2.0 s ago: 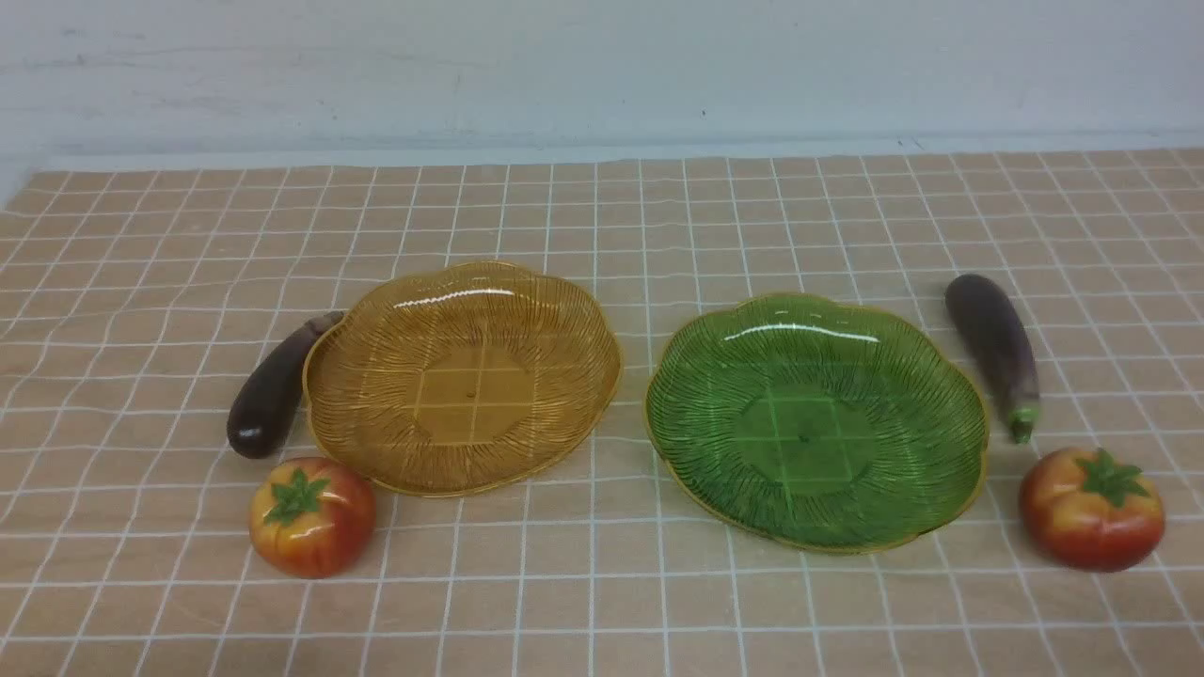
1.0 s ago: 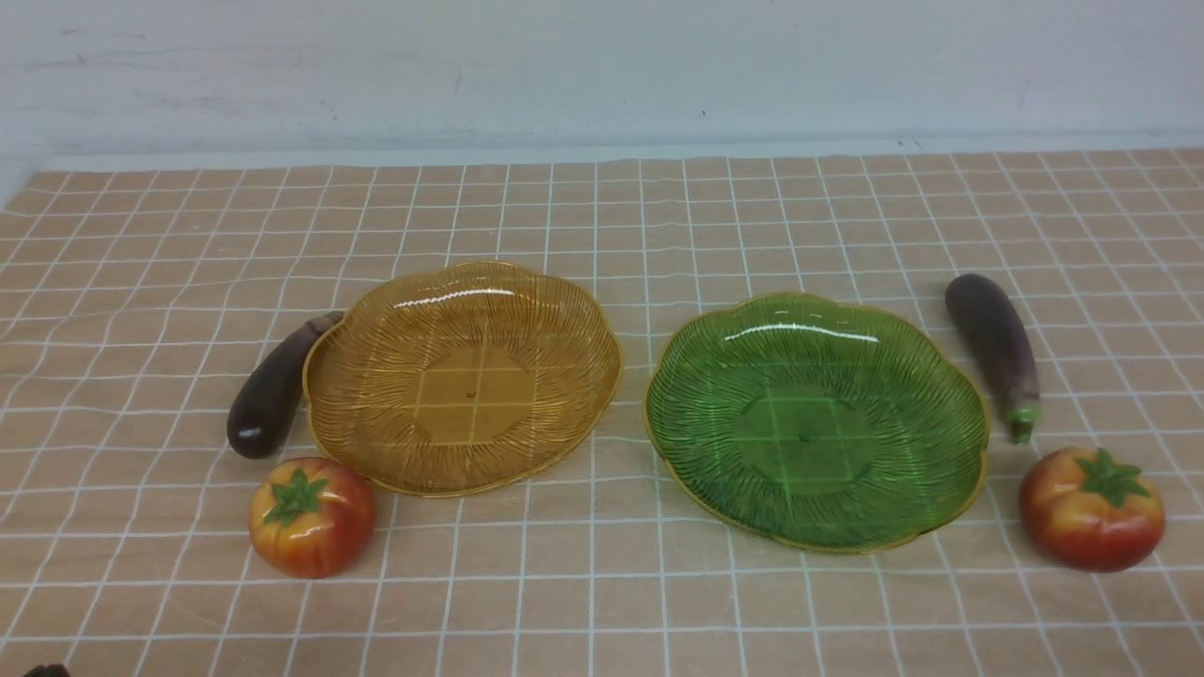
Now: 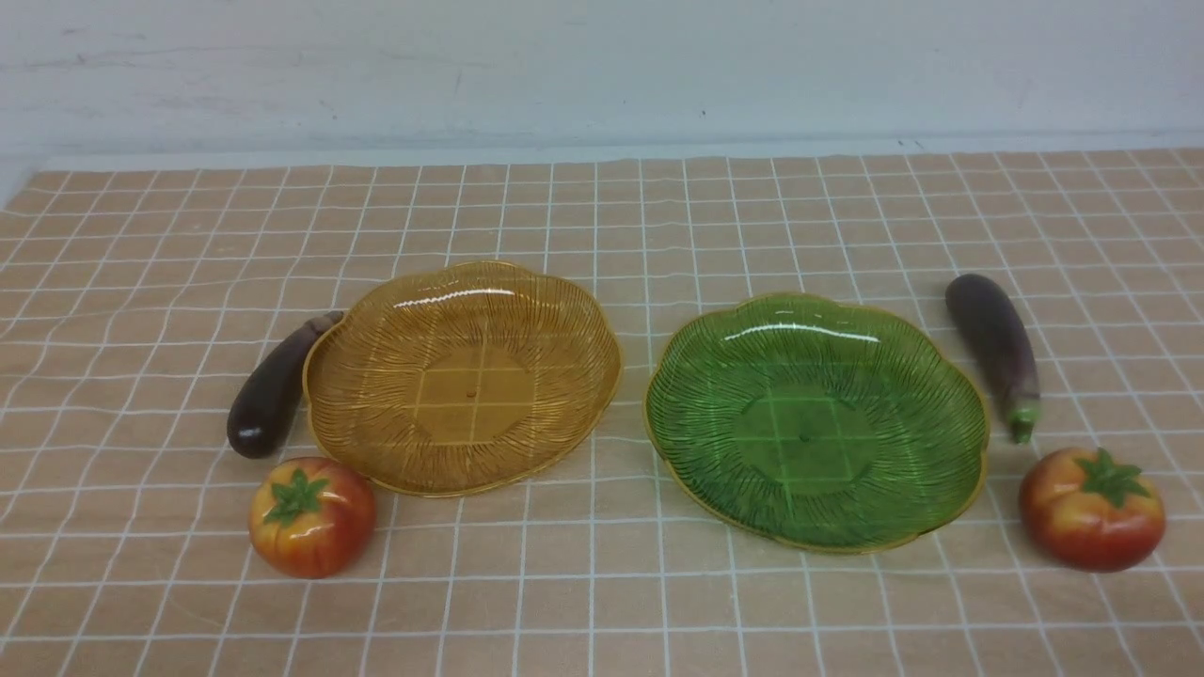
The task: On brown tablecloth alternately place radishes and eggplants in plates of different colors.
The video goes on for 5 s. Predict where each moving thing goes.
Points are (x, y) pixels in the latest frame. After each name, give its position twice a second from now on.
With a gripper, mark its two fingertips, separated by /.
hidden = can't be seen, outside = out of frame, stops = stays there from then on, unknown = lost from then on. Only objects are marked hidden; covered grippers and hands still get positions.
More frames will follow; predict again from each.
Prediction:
left gripper: outside (9, 658)/(75, 654) outside outside outside (118, 546)/(191, 555) (218, 474)/(301, 491) (241, 491)/(357, 508) (245, 493)/(359, 504) (232, 494)/(339, 507) (240, 480)/(345, 493)

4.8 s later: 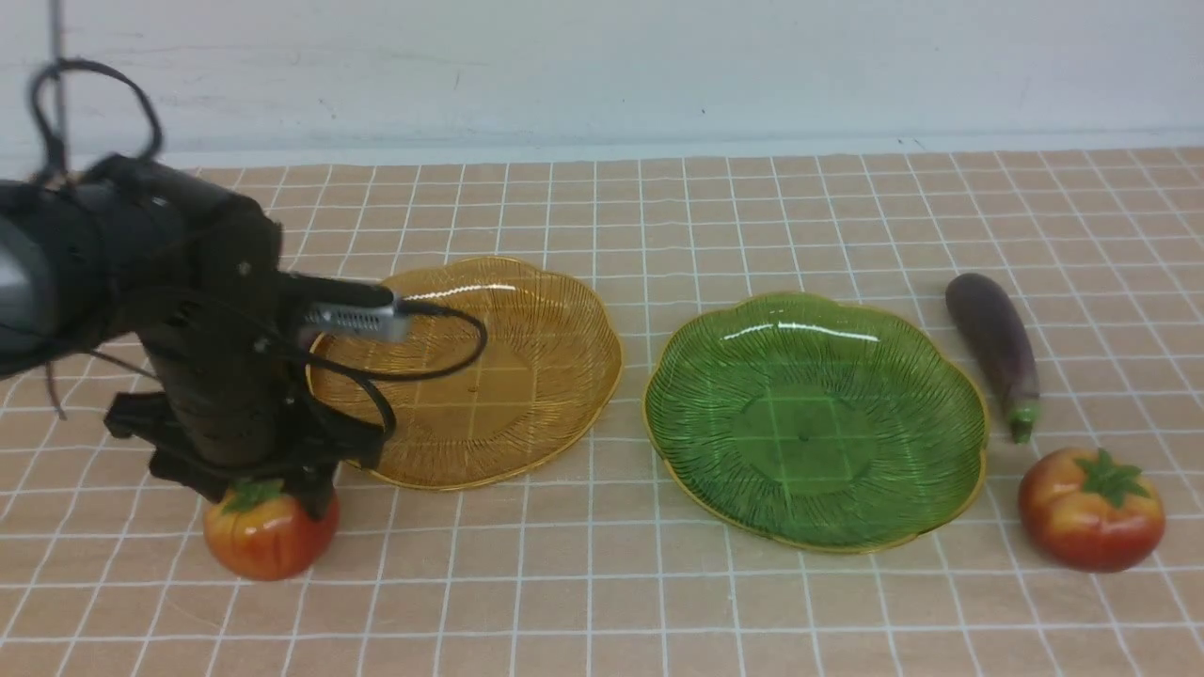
red-orange tomato: (271, 521) (344, 471) (418, 421) (436, 414) stops
red tomato: (1091, 510) (1091, 510) (1091, 510) (1091, 510) (1091, 496) (1083, 520) (912, 381) (689, 298) (548, 354) (552, 368) (552, 375)
left gripper: (211, 498)/(318, 513) (284, 451)/(385, 464) (357, 404)/(451, 414) (329, 318)/(418, 329) (307, 293)/(357, 305) (305, 300)/(354, 312) (225, 299)/(273, 313) (163, 305)/(211, 320) (158, 322)/(207, 339) (153, 346)/(199, 361) (178, 380)/(252, 384)
right gripper: outside outside outside (1106, 459)/(1197, 448) (1046, 470)/(1165, 481) (1040, 494)/(1154, 503) (877, 353)/(984, 357) (659, 277)/(754, 269) (536, 303)/(615, 290) (606, 163)/(665, 173) outside

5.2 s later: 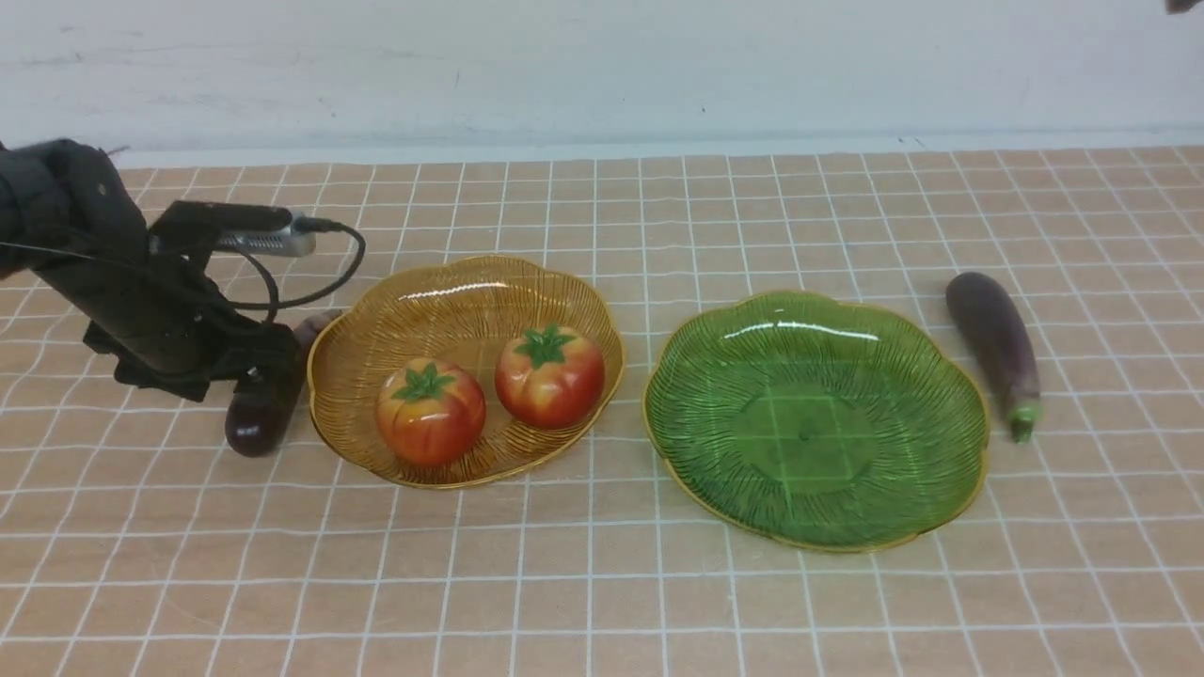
dark purple eggplant: (273, 387) (231, 369) (626, 213) (783, 382) (781, 395) (780, 408) (771, 416) (769, 433) stops
purple eggplant with green stem: (999, 350) (999, 350) (999, 350) (999, 350) (987, 296) (974, 243) (924, 298) (899, 406) (877, 412) stops
left gripper: (196, 397)/(290, 393) (181, 399)/(245, 408) (572, 310)/(621, 293) (736, 466)/(798, 442) (589, 380)/(637, 373) (442, 293)/(476, 305) (240, 312)/(269, 342) (40, 388)/(80, 432) (4, 431)/(49, 466) outside outside
right gripper: outside outside (1116, 233)/(1159, 231) (1038, 308)/(1129, 303) (1000, 287)/(1085, 282) (962, 266)/(1040, 262) (898, 328)/(979, 327) (871, 382)/(973, 395) outside outside outside

